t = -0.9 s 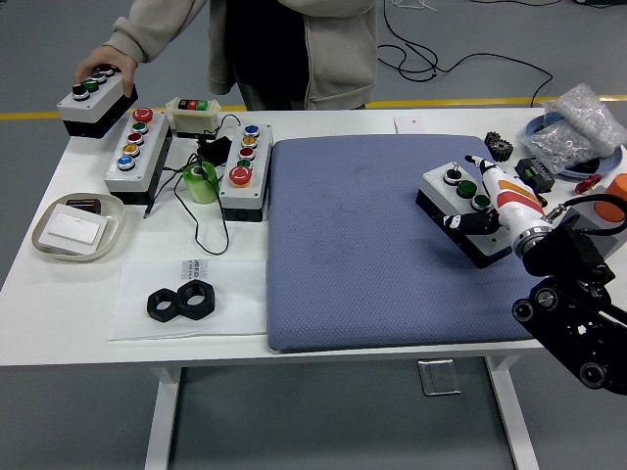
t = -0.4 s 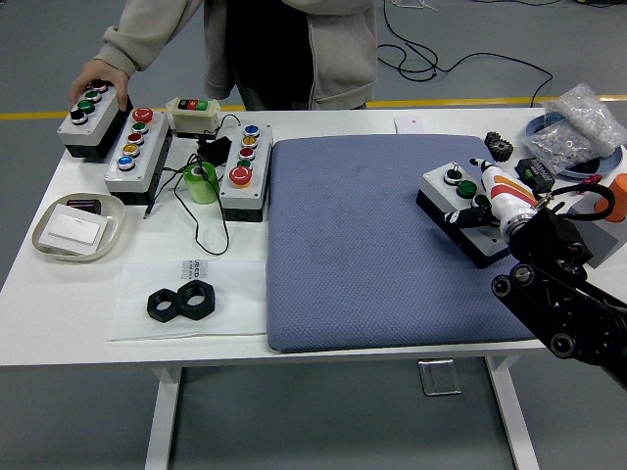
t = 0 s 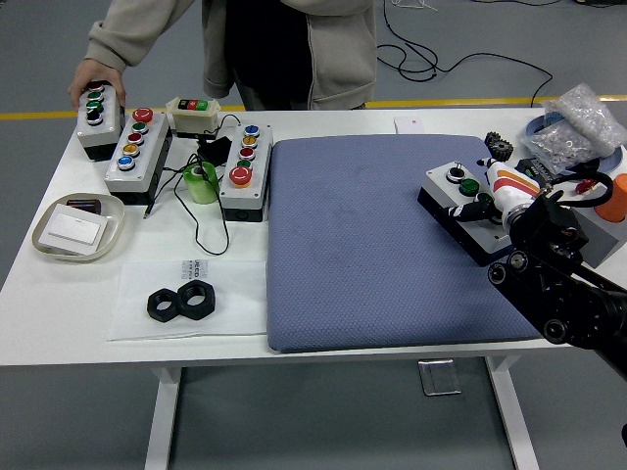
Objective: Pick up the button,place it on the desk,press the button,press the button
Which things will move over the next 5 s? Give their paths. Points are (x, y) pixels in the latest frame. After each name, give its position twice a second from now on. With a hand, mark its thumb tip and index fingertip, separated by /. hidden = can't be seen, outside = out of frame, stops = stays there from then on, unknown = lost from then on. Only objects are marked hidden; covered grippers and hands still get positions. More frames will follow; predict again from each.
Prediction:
grey four-button control box: (470, 212) (473, 211) (450, 215) (405, 246) (405, 267) stops
robot hand in striped glove: (444, 211)/(477, 163) (454, 221)/(478, 175) (438, 232)/(445, 178) (405, 272)/(377, 214) (406, 290)/(374, 234) (413, 288)/(377, 225) (422, 262)/(387, 184) (461, 235)/(441, 186) (474, 249)/(454, 227) (468, 264)/(448, 246) (466, 269)/(447, 248)
human hand on the left: (123, 106)/(75, 105) (112, 108)/(72, 124) (119, 105)/(72, 114) (128, 96)/(83, 99) (135, 105)/(122, 108) (132, 102)/(117, 104) (131, 107)/(93, 101) (131, 88)/(90, 91) (220, 71)/(201, 78) (281, 108)/(275, 115) (293, 120)/(289, 127)
human hand on the right: outside outside outside outside (353, 112)/(362, 117) (362, 107)/(374, 113) (364, 108)/(374, 113) (371, 107)/(379, 114) (399, 108)/(406, 115) (421, 110)/(427, 117) outside

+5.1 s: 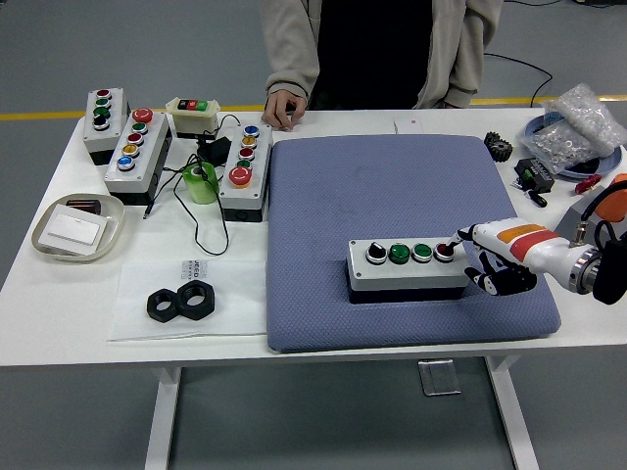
grey four-button control box: (409, 268) (409, 269) (409, 269) (409, 269) (408, 270) (409, 269) (409, 269) (409, 269) (409, 269) (452, 240) (484, 225)
robot hand in striped glove: (465, 270)/(447, 248) (460, 256)/(437, 236) (444, 262)/(420, 244) (441, 270)/(417, 248) (443, 266)/(419, 240) (453, 229)/(440, 176) (486, 190)/(494, 110) (558, 173)/(557, 126) (589, 168)/(583, 138) (591, 170)/(584, 144) (593, 173)/(585, 149)
human hand on the left: (294, 120)/(290, 128) (295, 122)/(291, 130) (295, 122)/(291, 130) (295, 122)/(291, 130) (295, 122)/(291, 130) (295, 123)/(291, 130) (316, 139)/(317, 147) (368, 177)/(382, 188) (393, 224)/(410, 250) (453, 208)/(442, 242) (497, 189)/(465, 221)

